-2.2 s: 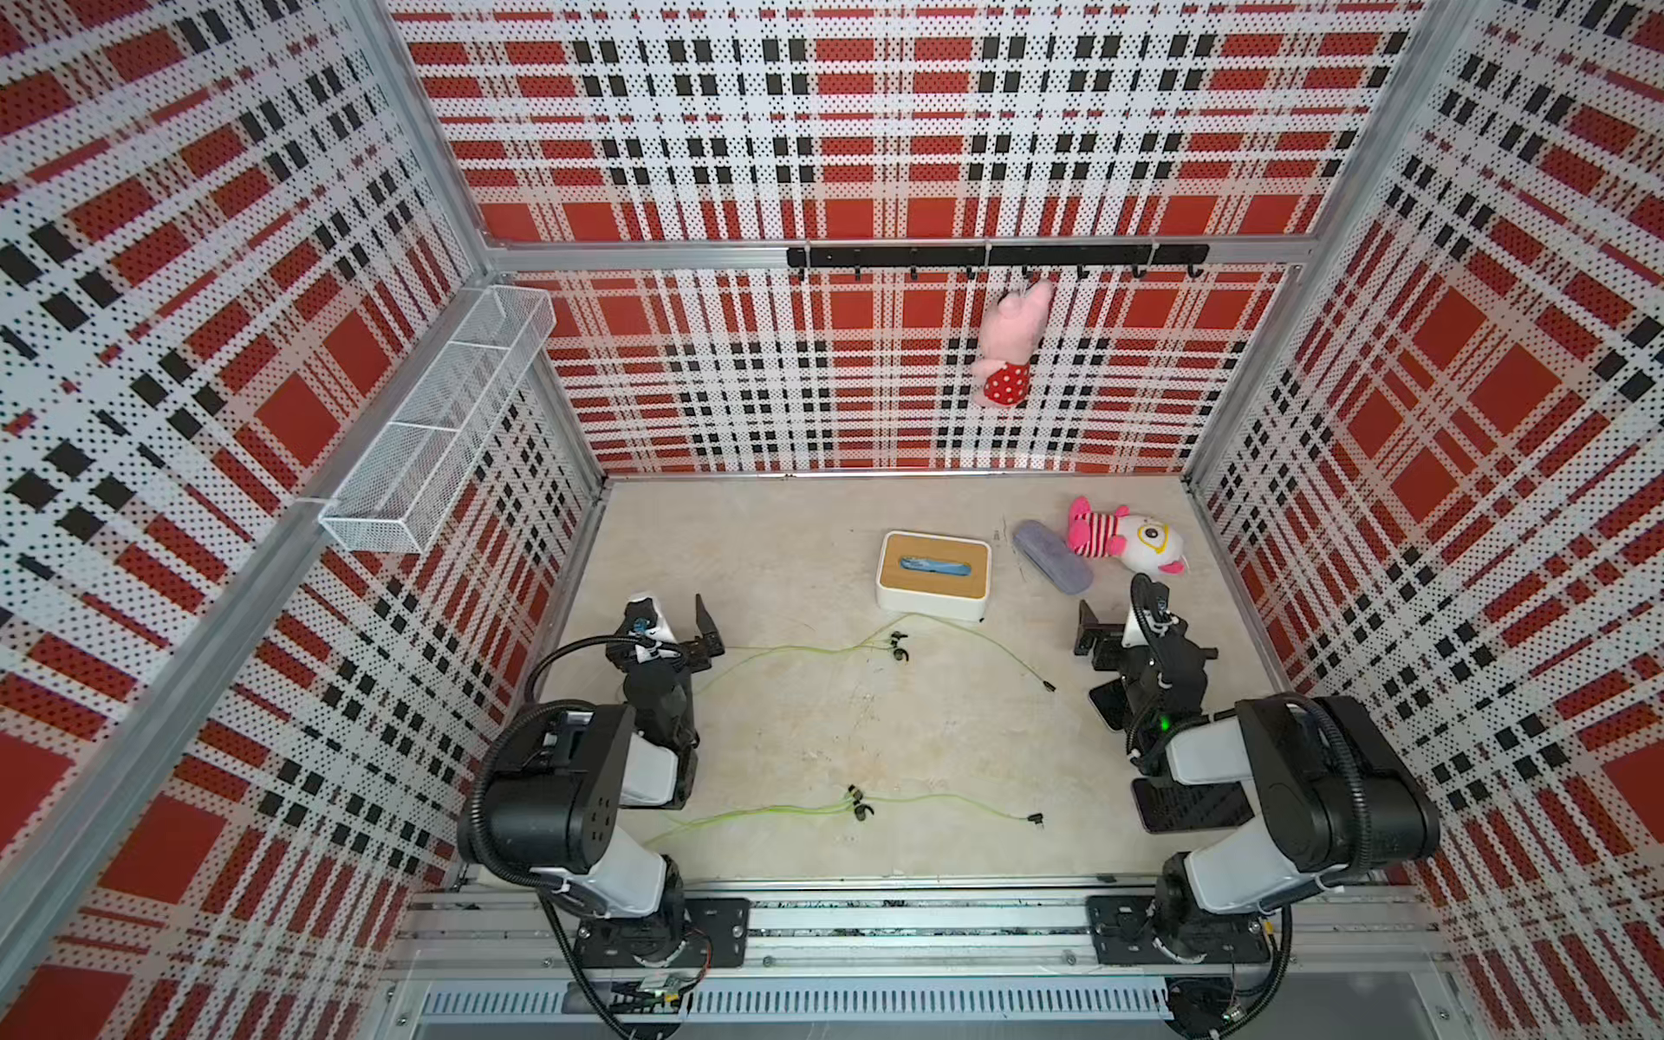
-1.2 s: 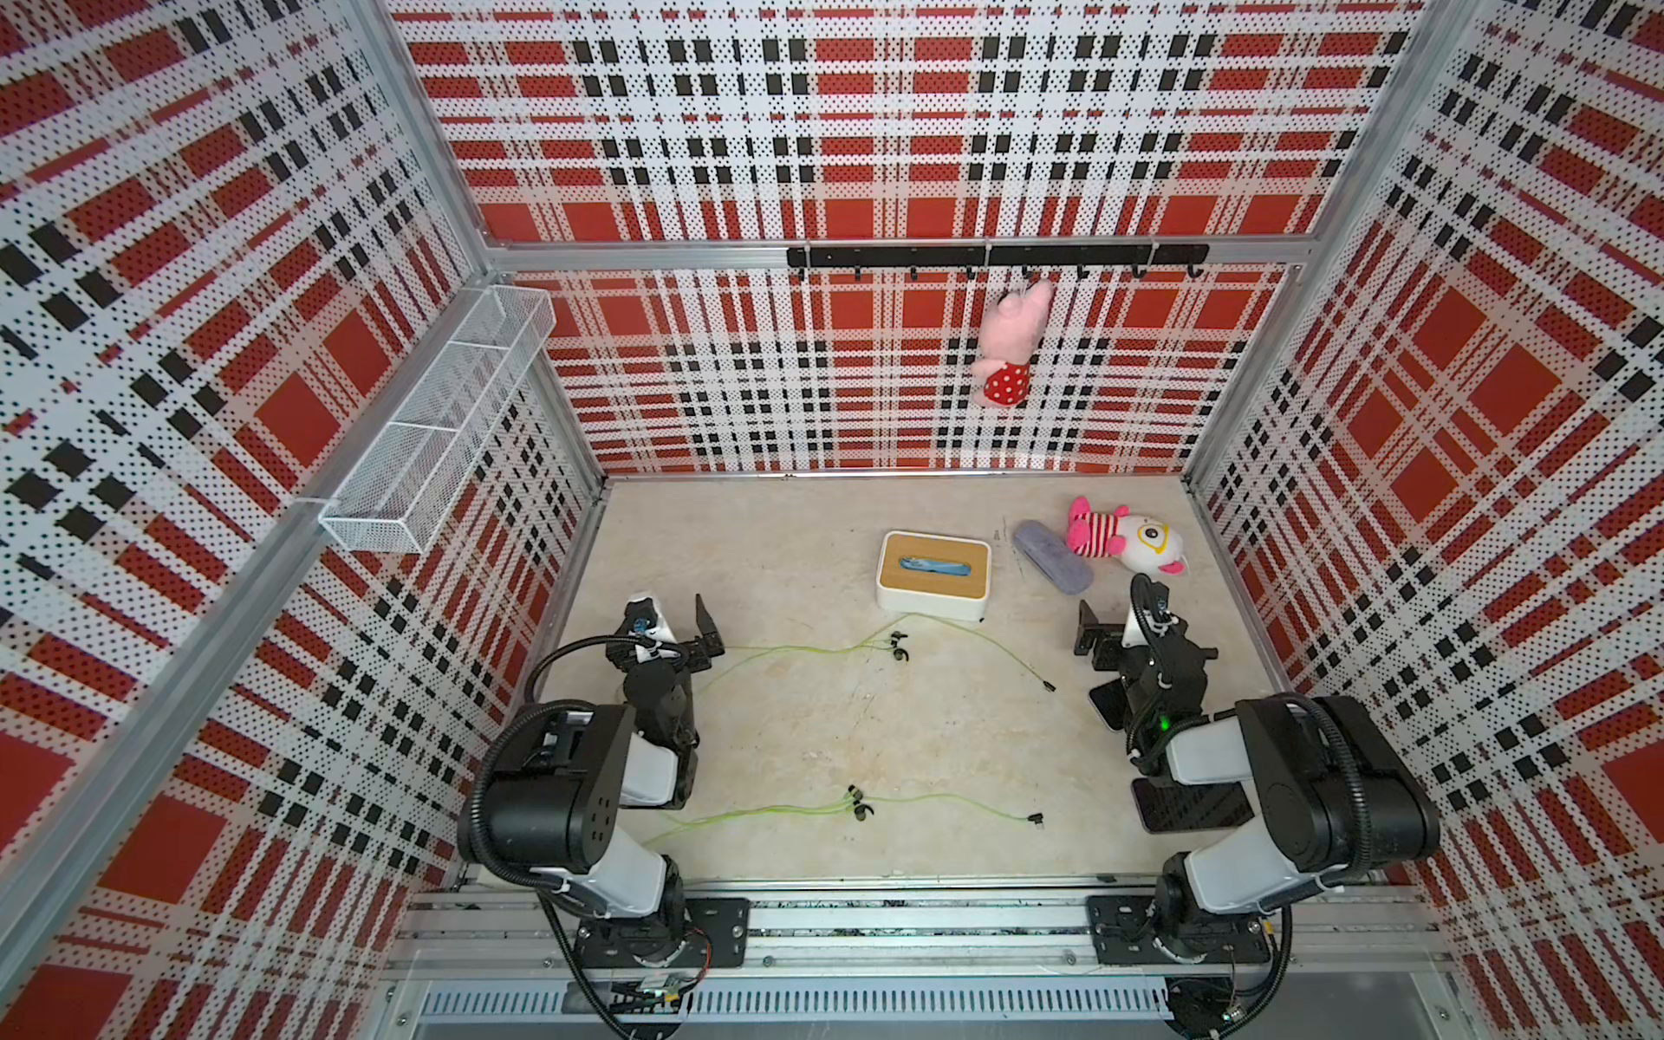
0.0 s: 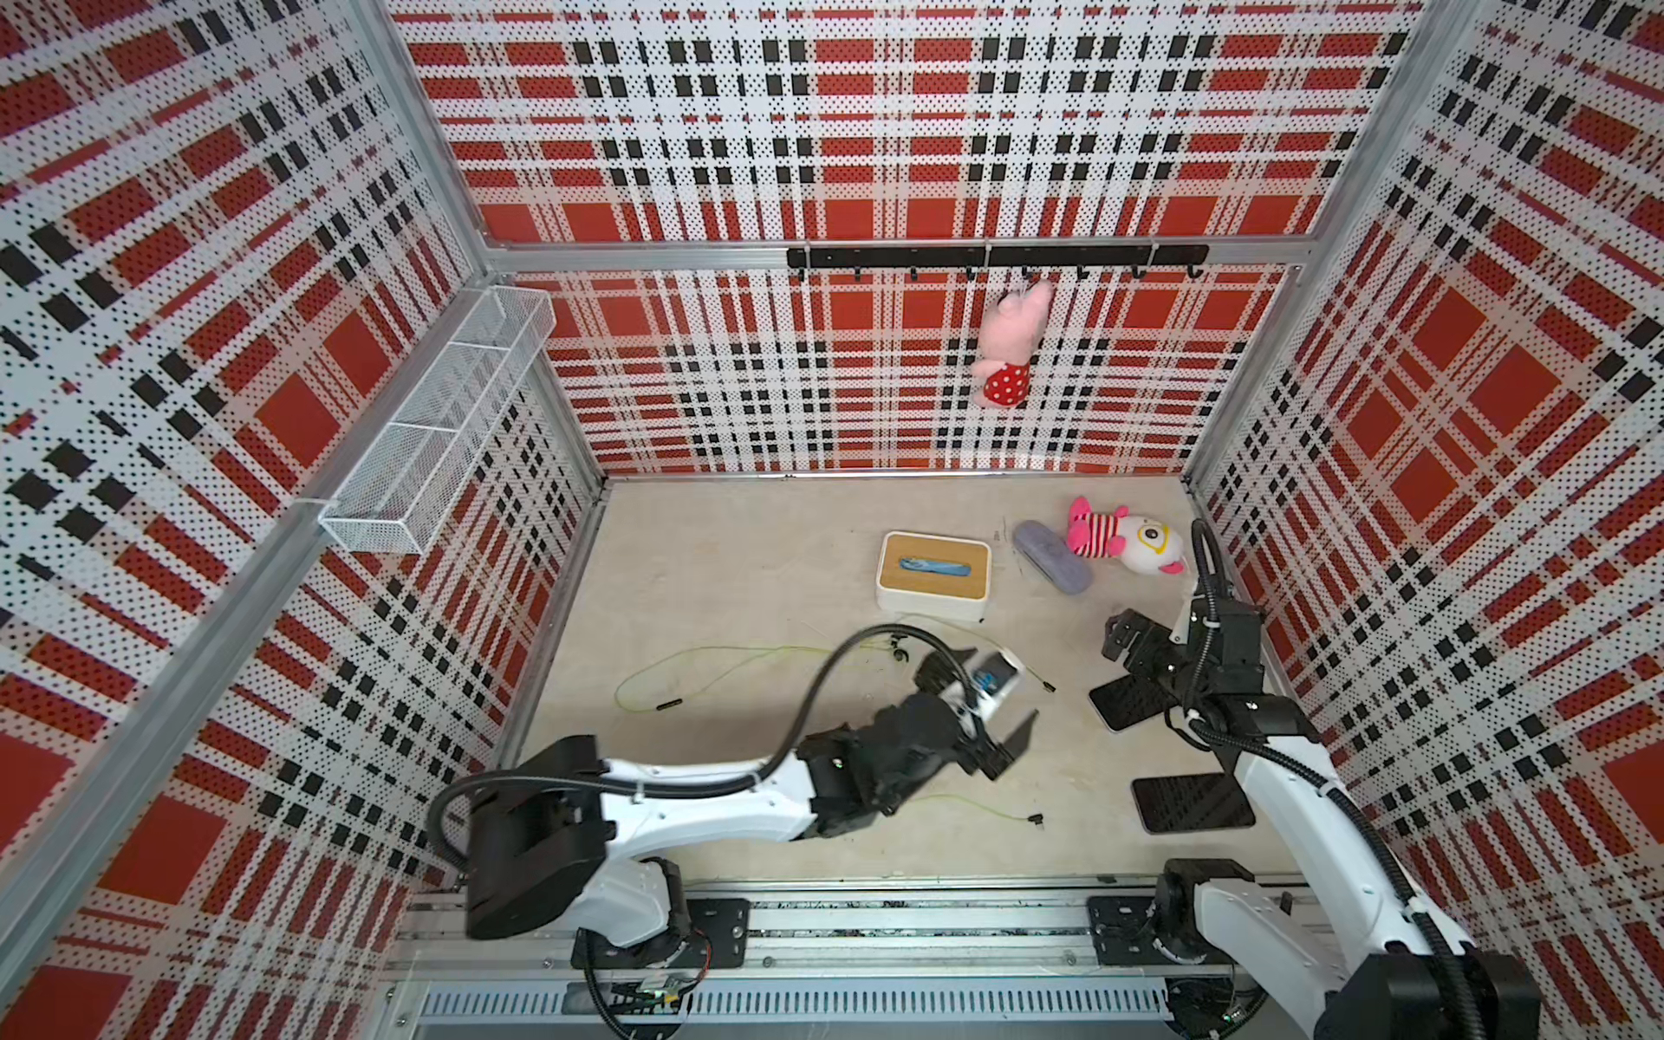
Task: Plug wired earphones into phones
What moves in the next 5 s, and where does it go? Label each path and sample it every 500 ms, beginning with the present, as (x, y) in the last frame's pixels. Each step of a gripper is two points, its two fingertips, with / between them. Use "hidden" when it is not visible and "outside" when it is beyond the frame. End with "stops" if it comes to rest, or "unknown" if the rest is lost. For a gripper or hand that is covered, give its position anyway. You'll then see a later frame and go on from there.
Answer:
robot's left gripper: (974, 651)/(1030, 710) (1031, 753)/(1042, 802) (1010, 753)/(1022, 816) (996, 726)/(1017, 806) (1009, 754)/(1022, 829) (1023, 773)/(1030, 839) (996, 782)/(1000, 840) (992, 774)/(996, 828) (981, 781)/(982, 828) (978, 784)/(978, 822) (978, 800)/(977, 817)
robot's right gripper: (1113, 620)/(1173, 652) (1147, 615)/(1212, 650) (1152, 622)/(1220, 656) (1151, 624)/(1218, 657) (1151, 624)/(1217, 654) (1161, 619)/(1228, 649) stops

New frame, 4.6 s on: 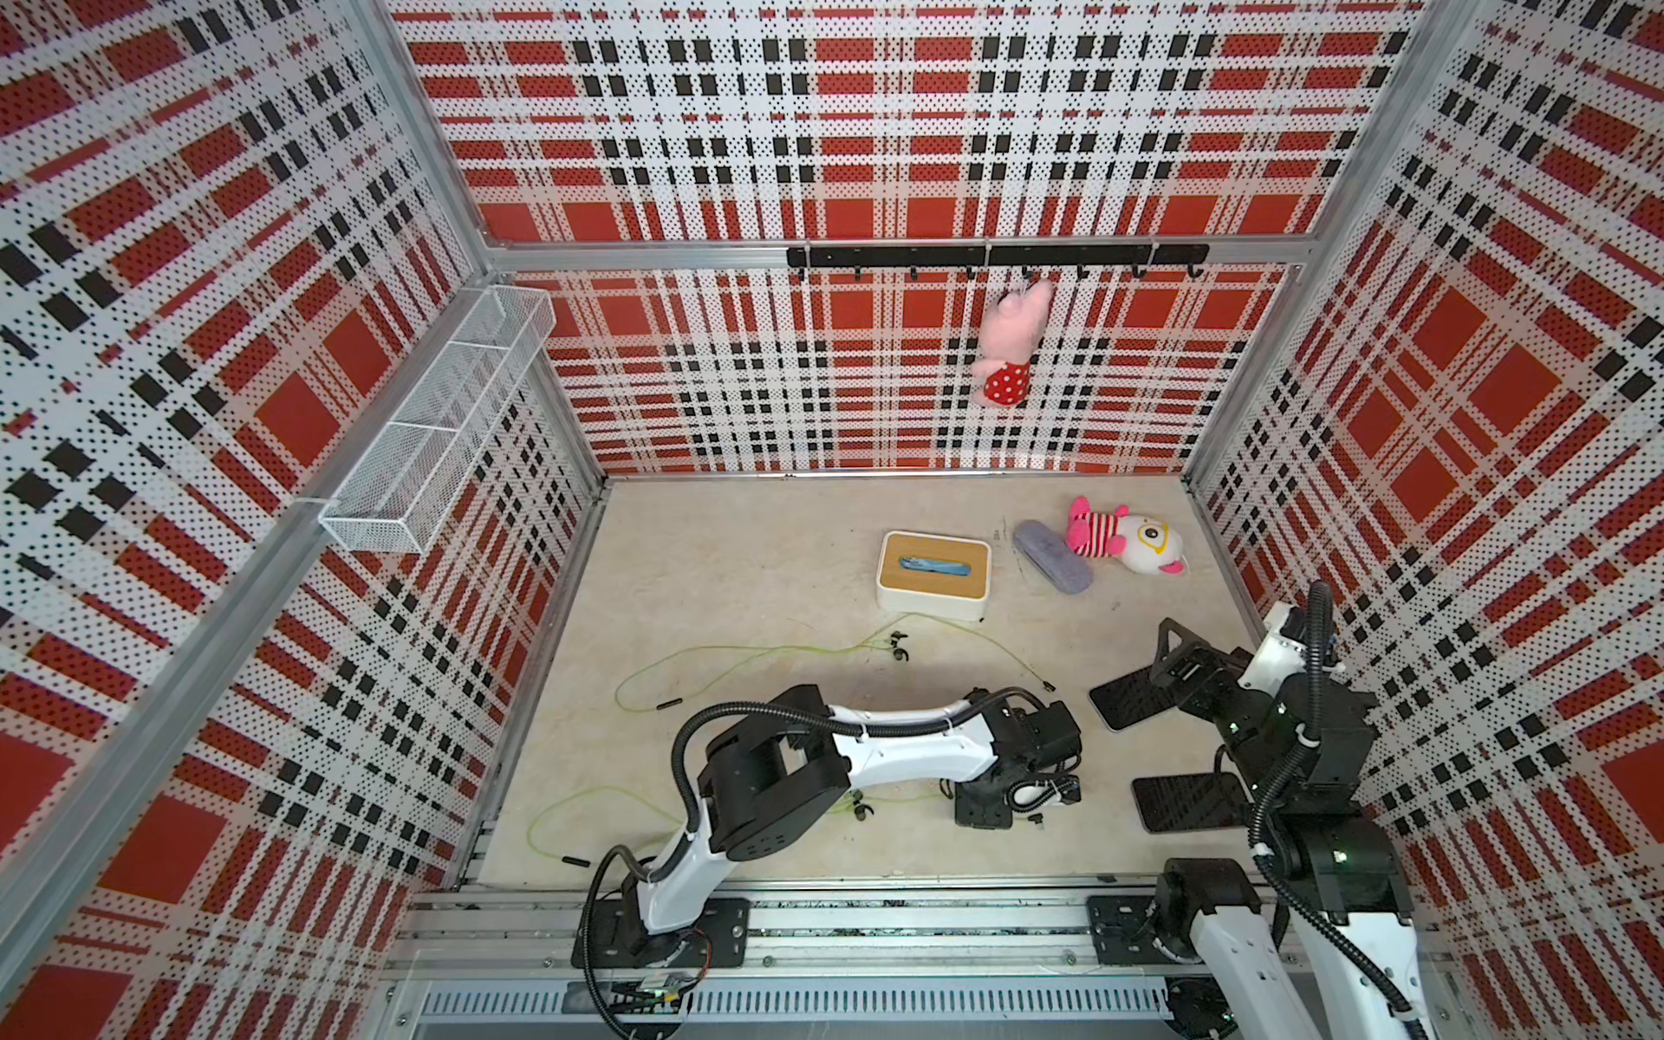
robot's left gripper: (977, 786)/(978, 821) (978, 803)/(977, 815) (978, 807)/(978, 808) (981, 772)/(981, 773) (962, 717)/(963, 719) (981, 710)/(982, 711) (980, 711)/(981, 712) (968, 688)/(990, 740) (988, 697)/(998, 746) (1008, 712)/(1010, 726) (1000, 712)/(1001, 715)
robot's right gripper: (1168, 622)/(1236, 652) (1169, 621)/(1237, 652) (1172, 621)/(1240, 651) (1146, 619)/(1209, 642) (1108, 636)/(1146, 655) (1003, 673)/(1021, 679) (988, 657)/(998, 659) (989, 647)/(990, 647) (982, 662)/(983, 660) (971, 678)/(972, 676) (976, 686)/(988, 643)

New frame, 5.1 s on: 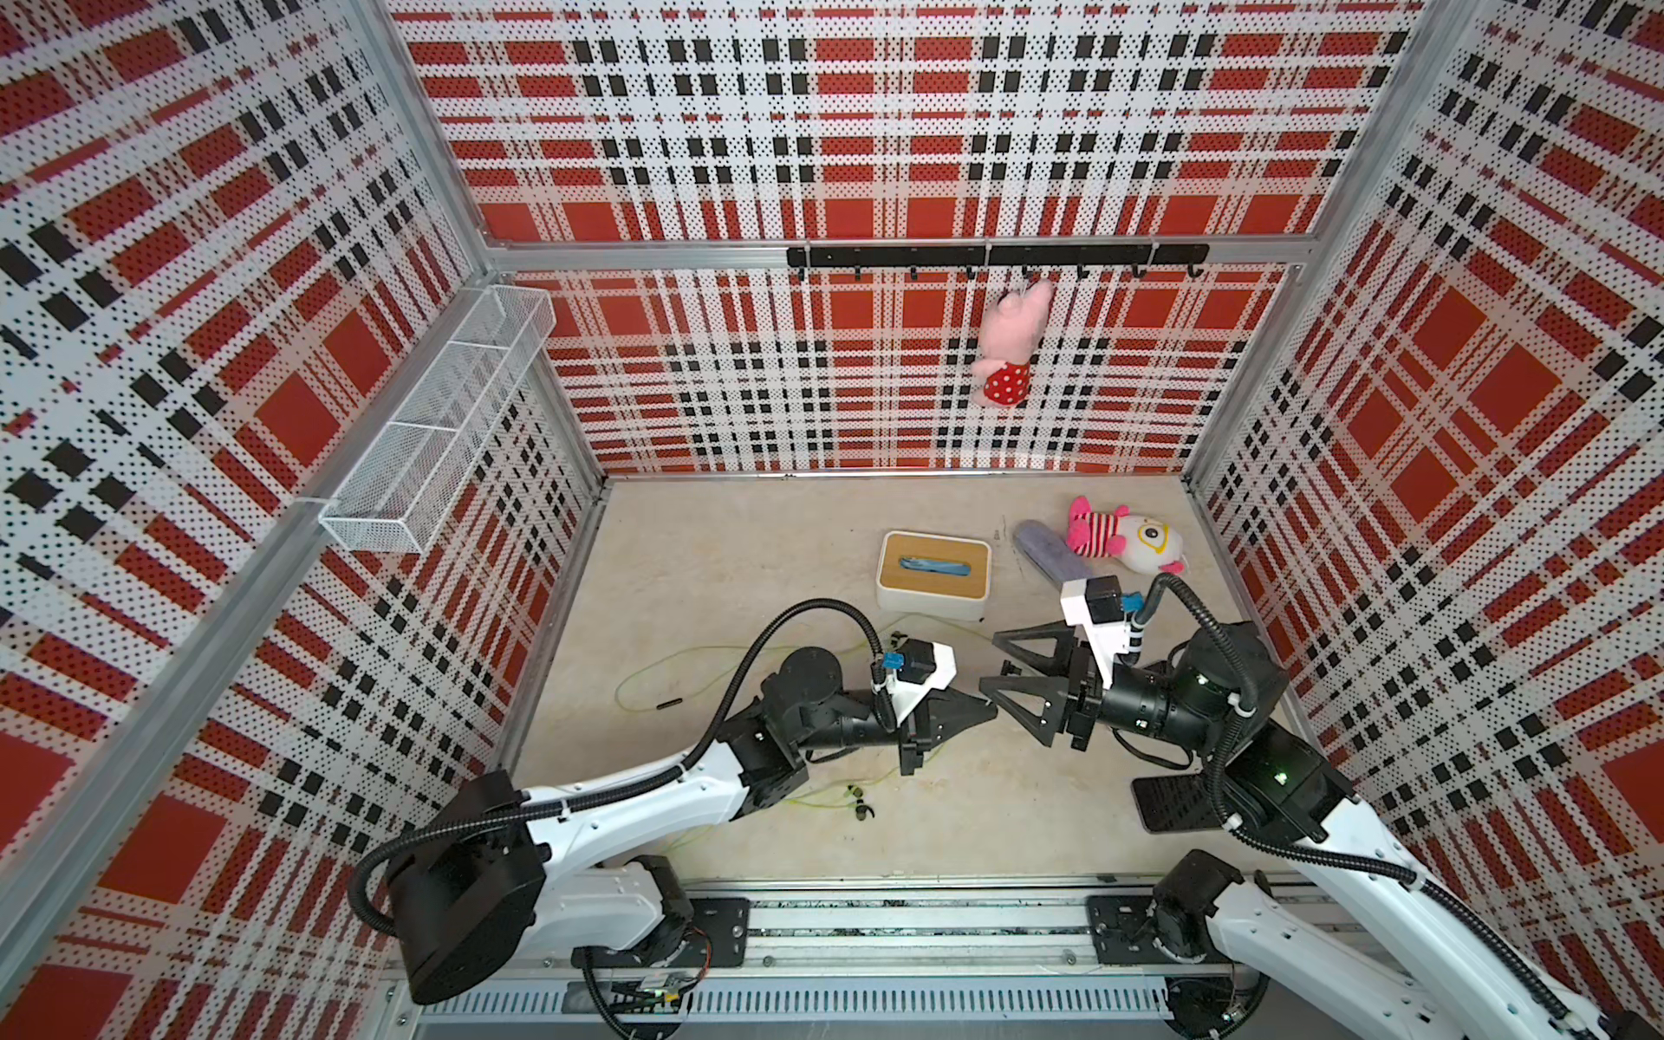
robot's left gripper: (994, 710)/(995, 713) (971, 704)/(971, 707) (968, 700)/(969, 703) (962, 685)/(973, 724) (977, 694)/(981, 723) (982, 708)/(983, 711) (965, 690)/(966, 692) (934, 681)/(935, 682) (938, 690)/(939, 691) stops
robot's right gripper: (981, 684)/(994, 641) (975, 679)/(982, 659) (979, 675)/(982, 664) (987, 673)/(987, 671) (984, 693)/(984, 690) (987, 705)/(987, 702) (1001, 735)/(1026, 662) (1058, 721)/(1074, 652) (1167, 796)/(1159, 720) (1179, 823)/(1165, 748) (1192, 830)/(1174, 756)

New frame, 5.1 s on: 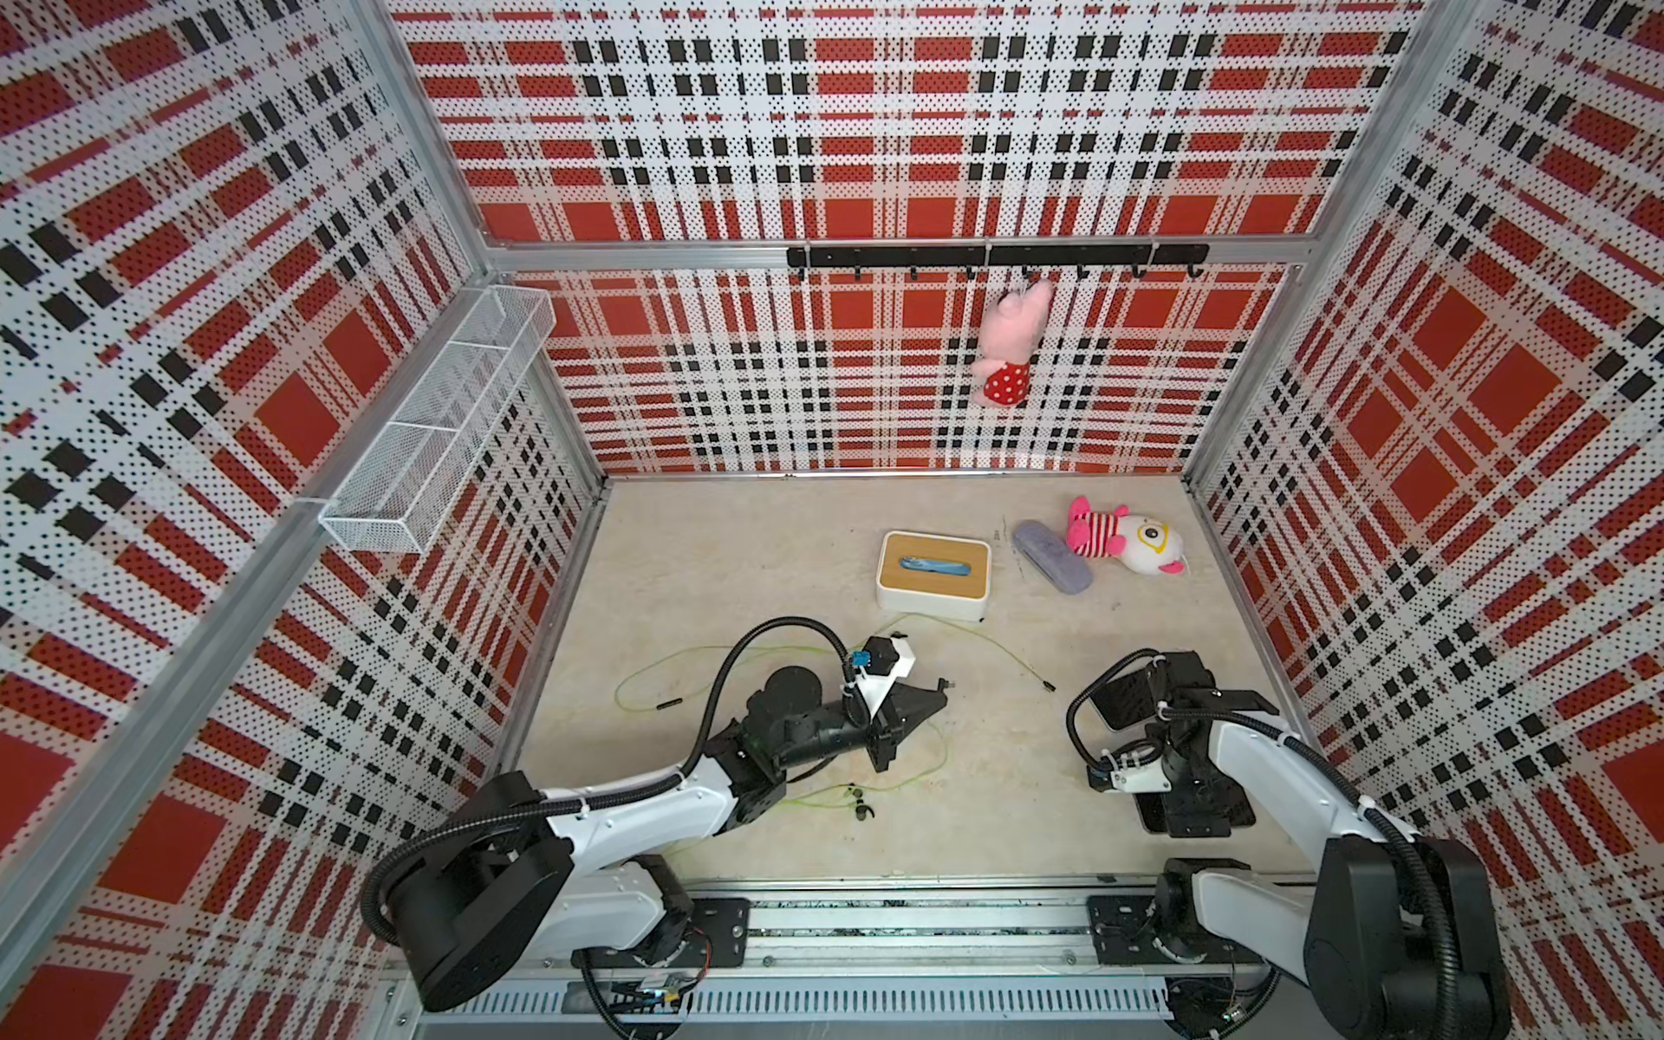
black phone: (1193, 801) (1193, 801) (1149, 794) (1071, 777) (1069, 777) (1069, 775) (1070, 766) (1058, 710) (1060, 689) stops
robot's left gripper: (944, 700)/(945, 701) (944, 701)/(945, 702) (944, 703)/(945, 705) (942, 702)/(943, 703) (941, 700)/(941, 702) (941, 700)/(941, 702) (939, 698)/(940, 699) (948, 693)/(949, 694) (981, 700)/(982, 702) stops
robot's right gripper: (1192, 831)/(1174, 758) (1189, 832)/(1172, 771) (1133, 820)/(1116, 768) (1060, 803)/(1050, 749) (1069, 805)/(1056, 737) (1088, 801)/(1077, 738) (1086, 799)/(1077, 746) (1063, 737)/(1072, 682) (1057, 711)/(1078, 661) stops

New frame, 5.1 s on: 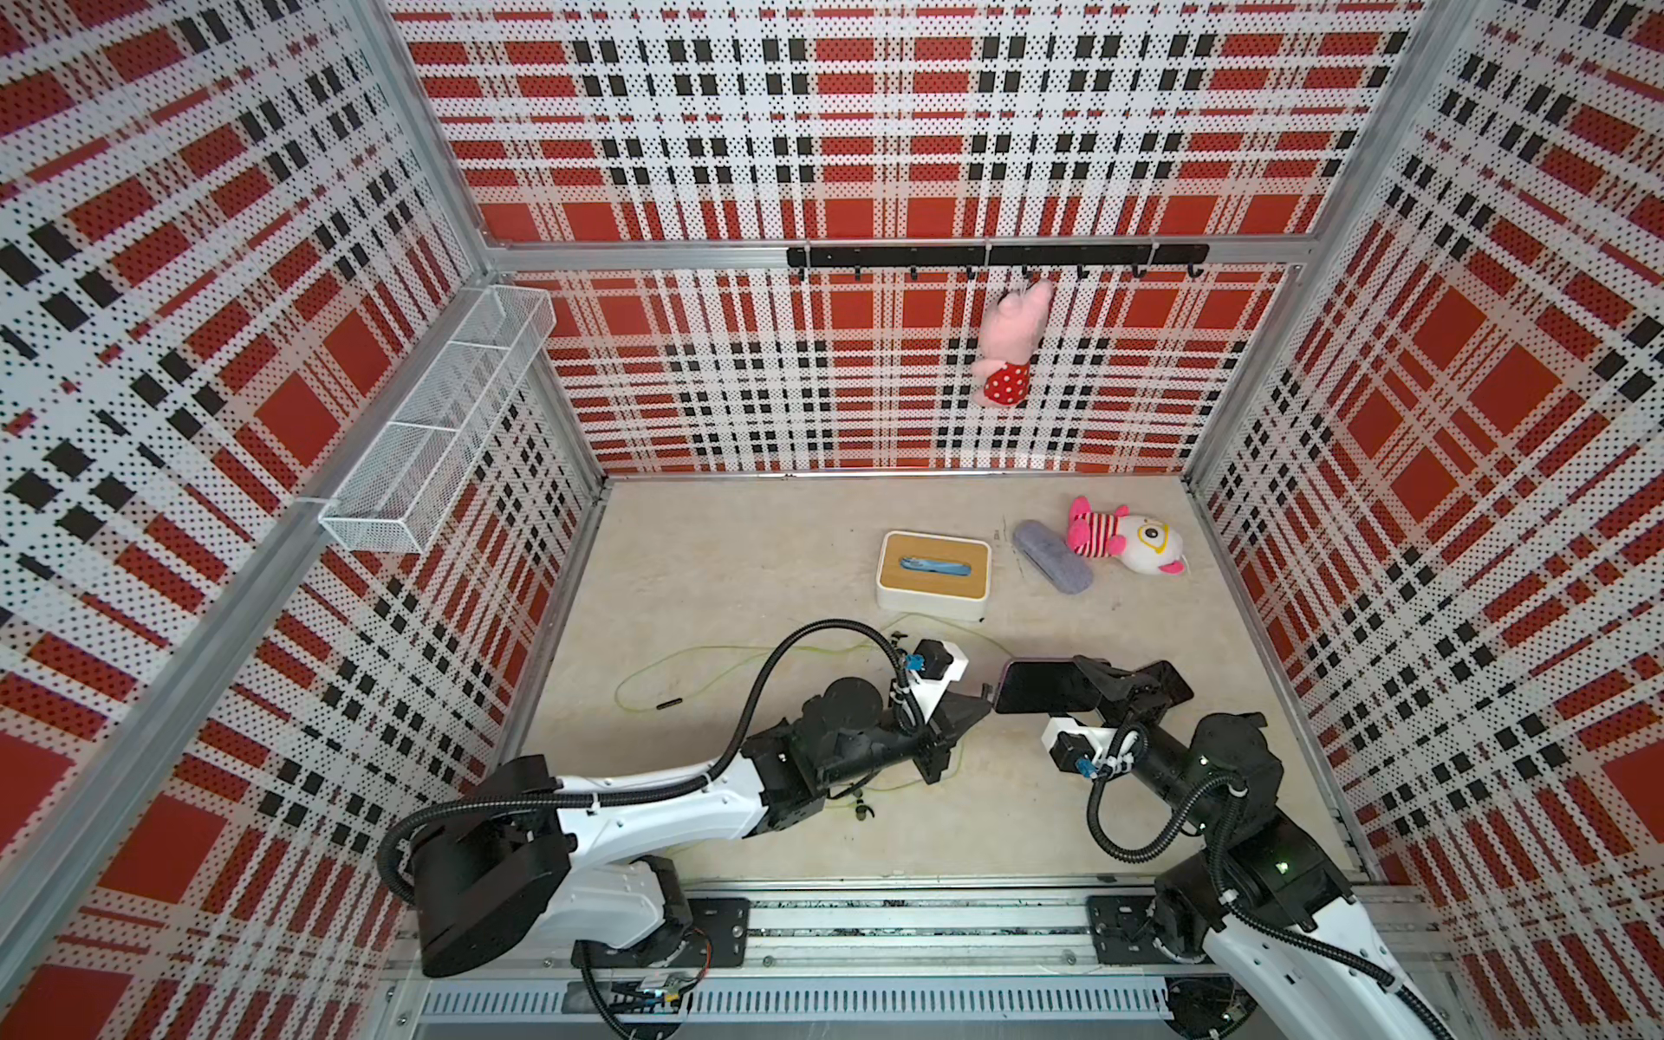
black phone: (1058, 686) (1058, 689) (1056, 689) (1056, 690) (1058, 692) (1060, 700) (1061, 713) (1061, 728) (1077, 758) (1094, 787) (1097, 793)
robot's left gripper: (988, 707)/(989, 708) (986, 702)/(987, 703) (986, 705)/(988, 706) (985, 706)/(986, 708) (991, 714)/(992, 716) (993, 729)/(993, 731) (995, 740)/(996, 742) (974, 698)/(1003, 752) (915, 667)/(951, 714) (897, 667)/(936, 716) (879, 646)/(929, 690)
robot's right gripper: (1051, 709)/(1075, 660) (1052, 711)/(1074, 662) (1050, 713)/(1071, 663) (1049, 713)/(1071, 664) (1053, 714)/(1071, 666) (1063, 722)/(1074, 674) (1064, 728)/(1072, 681) (1070, 752)/(1071, 701) (1104, 800)/(1104, 744) (1113, 829)/(1111, 756) (1080, 687)/(1133, 634)

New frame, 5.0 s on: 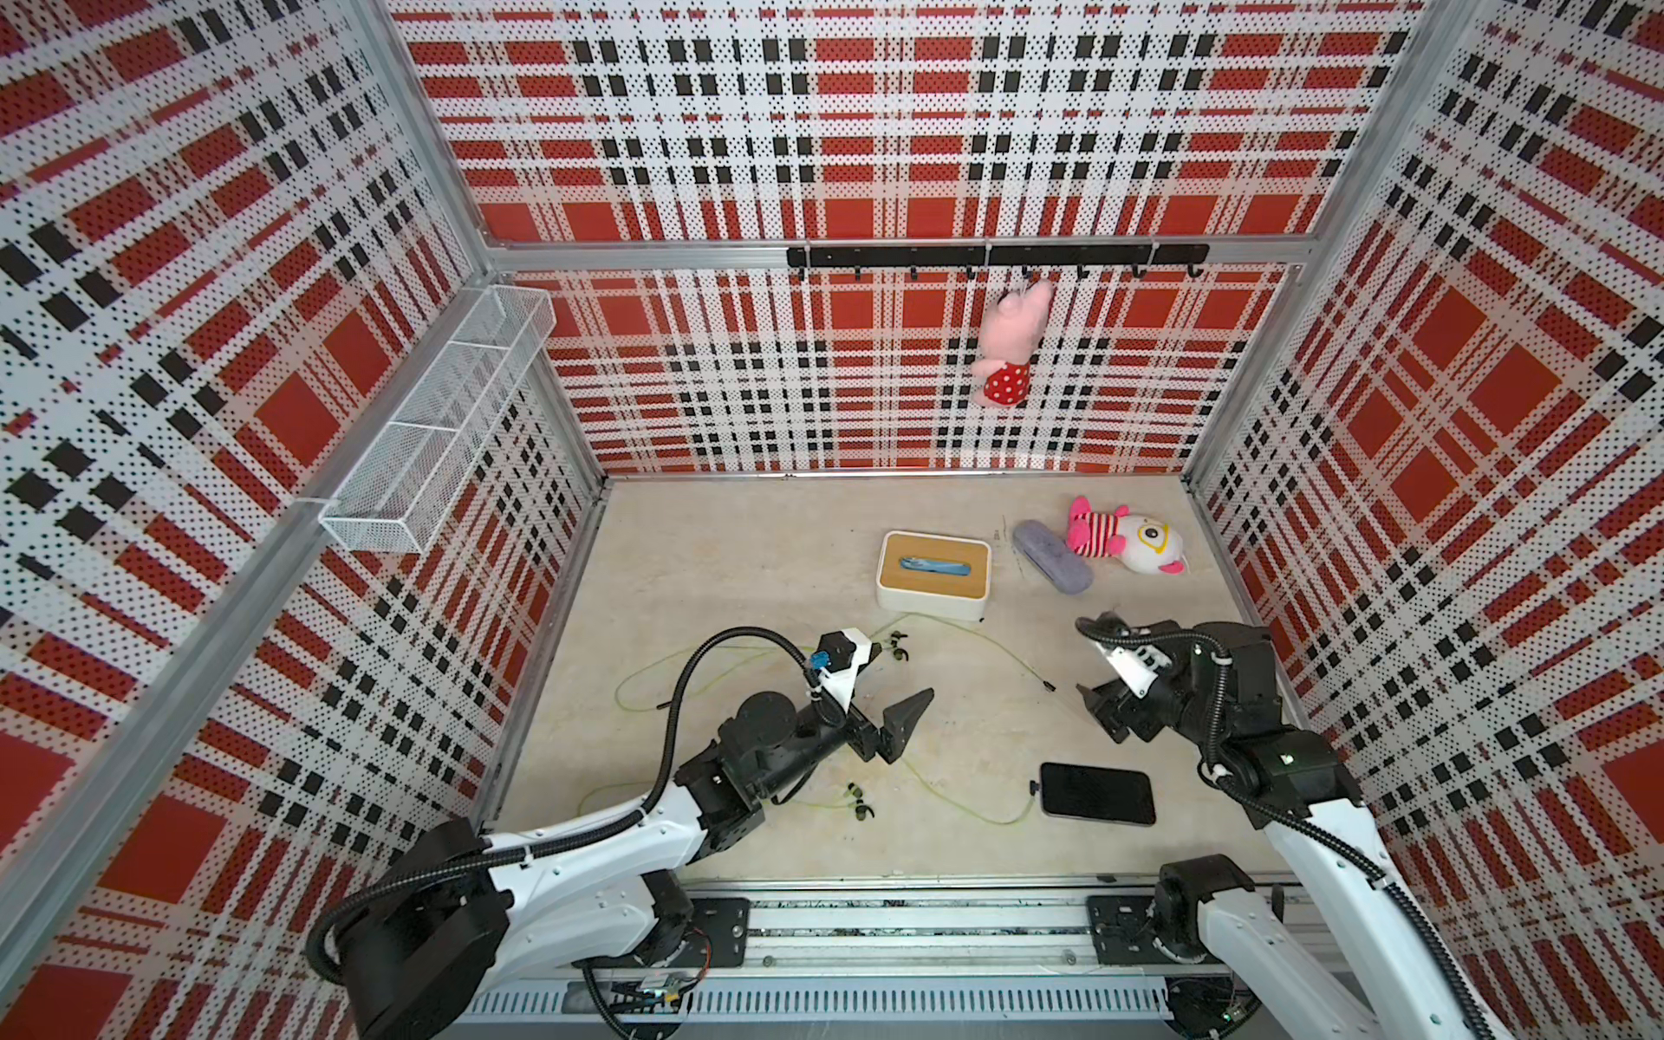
robot's left gripper: (879, 646)/(929, 691) (816, 613)/(871, 626) (831, 627)/(881, 634) (831, 623)/(884, 634) (789, 616)/(850, 627) (774, 619)/(838, 629) (799, 620)/(859, 639) (807, 625)/(864, 644) (807, 625)/(864, 644) (808, 621)/(864, 641) (878, 596)/(927, 641)
robot's right gripper: (1080, 687)/(1133, 634) (1052, 656)/(1089, 670) (1050, 670)/(1062, 694) (1049, 682)/(1053, 699) (1047, 678)/(1049, 687) (1053, 676)/(1054, 678) (1068, 654)/(1074, 679) (1045, 667)/(1048, 689) (1049, 670)/(1050, 674) (1055, 653)/(1056, 655) (1026, 611)/(1028, 610)

